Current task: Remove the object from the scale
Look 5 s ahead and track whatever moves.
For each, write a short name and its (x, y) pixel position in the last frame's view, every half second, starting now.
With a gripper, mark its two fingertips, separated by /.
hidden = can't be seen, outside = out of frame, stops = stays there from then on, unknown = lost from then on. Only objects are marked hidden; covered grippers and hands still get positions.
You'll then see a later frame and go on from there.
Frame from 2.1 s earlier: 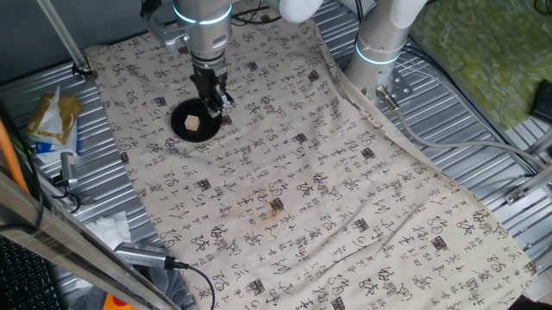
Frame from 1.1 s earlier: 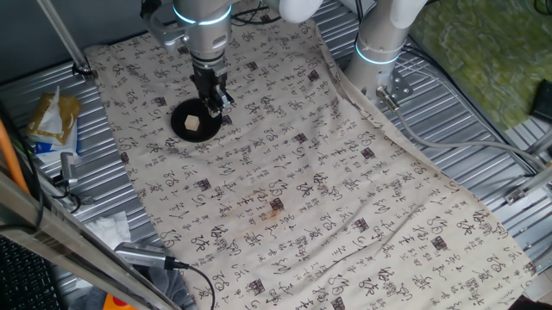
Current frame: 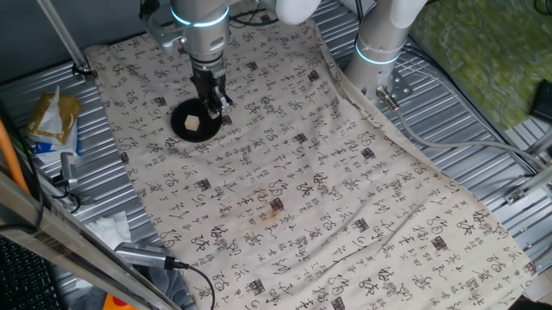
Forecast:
gripper: (213, 116)/(213, 116) (213, 118)/(213, 118) (212, 119)/(212, 119) (211, 114)/(211, 114) (203, 110)/(203, 110) (195, 107)/(195, 107) (188, 106)/(188, 106) (182, 104)/(182, 104) (179, 104)/(179, 104) (178, 105)/(178, 105) (182, 110)/(174, 105)

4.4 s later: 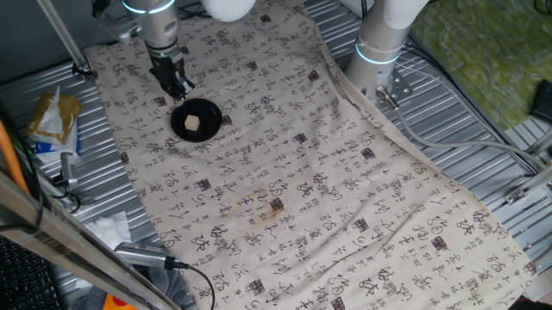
gripper: (178, 104)/(178, 104) (180, 107)/(176, 105) (185, 113)/(171, 103) (188, 116)/(172, 106) (193, 119)/(175, 110) (193, 121)/(176, 113) (196, 123)/(179, 114) (198, 123)/(181, 115) (198, 123)/(181, 114) (198, 126)/(181, 117) (199, 128)/(182, 119)

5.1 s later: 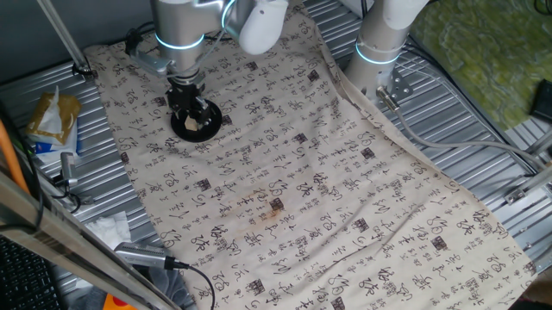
small wooden cube: (192, 123) (191, 123) (191, 121) (186, 115) (184, 113) (185, 118) (192, 134) (199, 142) (203, 147) stops
gripper: (199, 128)/(182, 120) (197, 128)/(183, 120) (194, 125)/(186, 121) (189, 118)/(181, 113) (186, 116)/(179, 111) (188, 123)/(181, 117) (195, 140)/(188, 133) (201, 148)/(195, 141) (205, 151)/(198, 144) stops

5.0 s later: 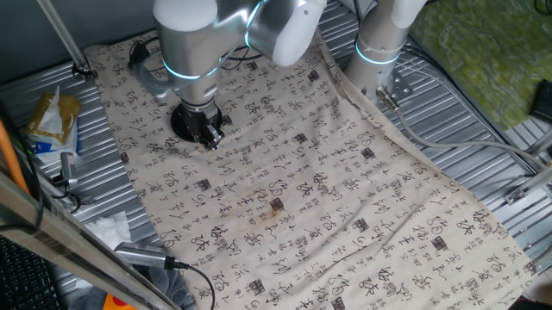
small wooden cube: (204, 146) (204, 145) (204, 145) (204, 146) (204, 146) (204, 145) (206, 148) (218, 159) (235, 174) (249, 191) (257, 203)
gripper: (208, 149)/(200, 142) (208, 149)/(200, 142) (208, 148)/(200, 142) (209, 148)/(200, 143) (208, 148)/(200, 143) (209, 147)/(200, 143) (211, 155)/(202, 151) (228, 165)/(219, 159) (242, 181)/(234, 174) (257, 198)/(249, 191) (262, 207)/(254, 200)

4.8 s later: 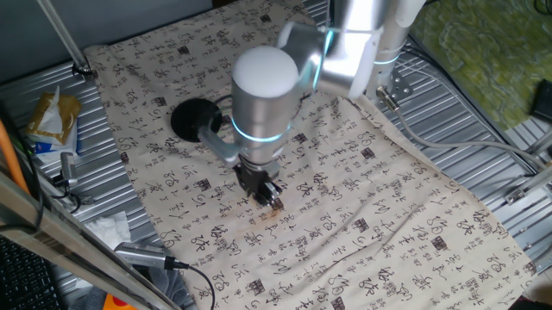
small wooden cube: (257, 201) (258, 206) (259, 210) (260, 214) (260, 215) (260, 217) (259, 218) (259, 220) stops
gripper: (260, 204)/(252, 197) (264, 209)/(256, 202) (263, 212)/(255, 205) (264, 215)/(256, 208) (265, 218)/(257, 211) (265, 220)/(257, 213) (263, 223)/(255, 216) (263, 225)/(255, 218) (263, 226)/(255, 219) (266, 229)/(251, 216) (263, 224)/(248, 211)

